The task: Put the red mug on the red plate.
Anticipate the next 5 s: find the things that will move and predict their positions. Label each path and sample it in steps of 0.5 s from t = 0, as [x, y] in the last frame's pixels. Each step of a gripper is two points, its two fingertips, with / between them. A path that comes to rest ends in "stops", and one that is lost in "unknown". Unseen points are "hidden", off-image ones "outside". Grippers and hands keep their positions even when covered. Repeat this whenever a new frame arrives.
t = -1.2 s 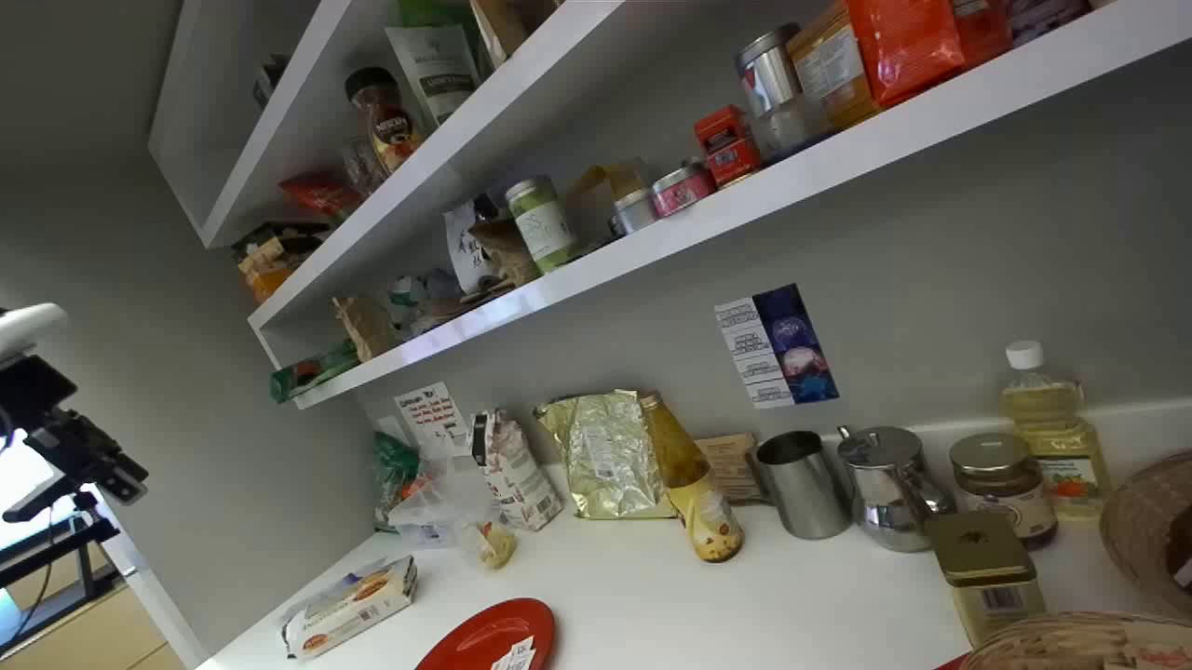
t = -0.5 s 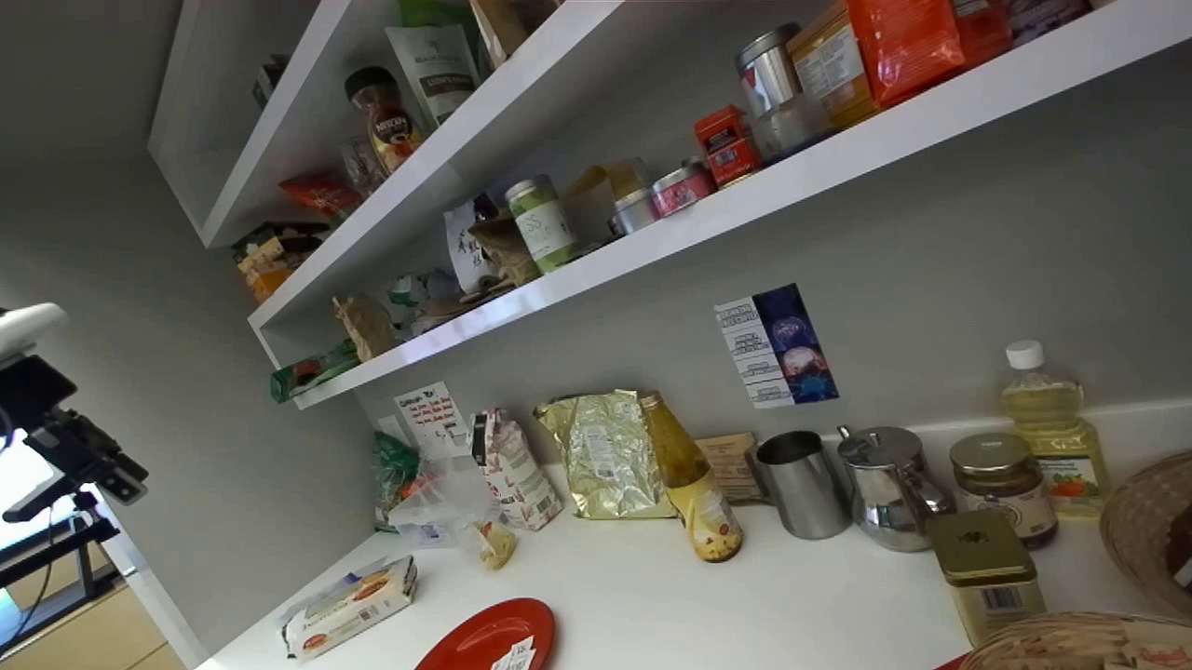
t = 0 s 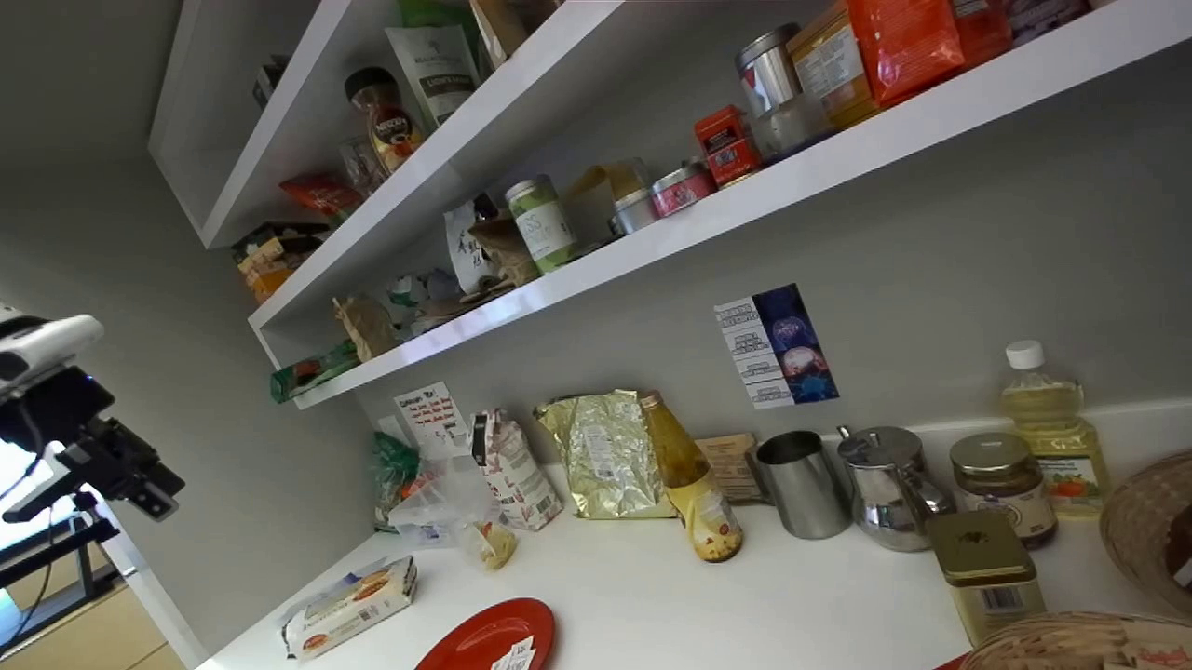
red mug: hidden hidden hidden hidden hidden hidden hidden hidden hidden [490, 668] [457, 660]
gripper: [174, 513]/[181, 492] [257, 596]/[271, 559] [346, 663]/[360, 610] outside/[443, 647] outside/[512, 646] outside outside outside outside outside [468, 633]/[467, 631]

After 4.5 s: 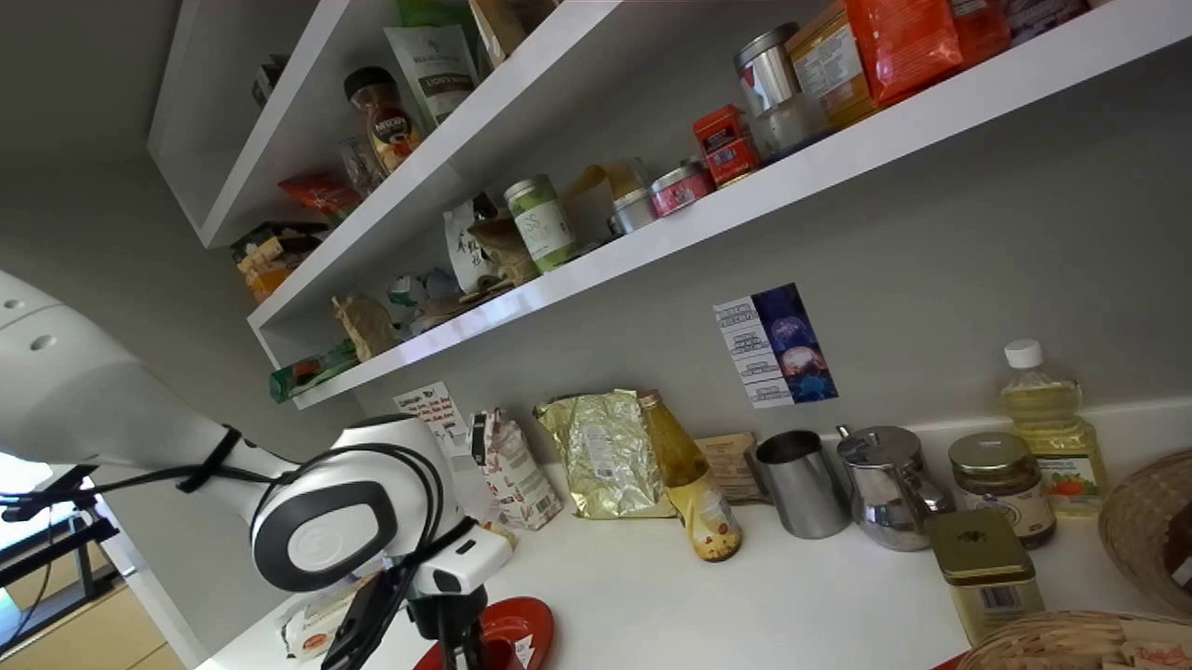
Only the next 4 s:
red mug: [490, 668] [454, 659] [419, 650] [386, 643] [395, 650] [405, 658] [421, 659] [434, 657] [436, 657]
gripper: outside [465, 630]/[465, 628] [418, 623]/[417, 621] [394, 659]/[393, 657] outside outside outside outside outside

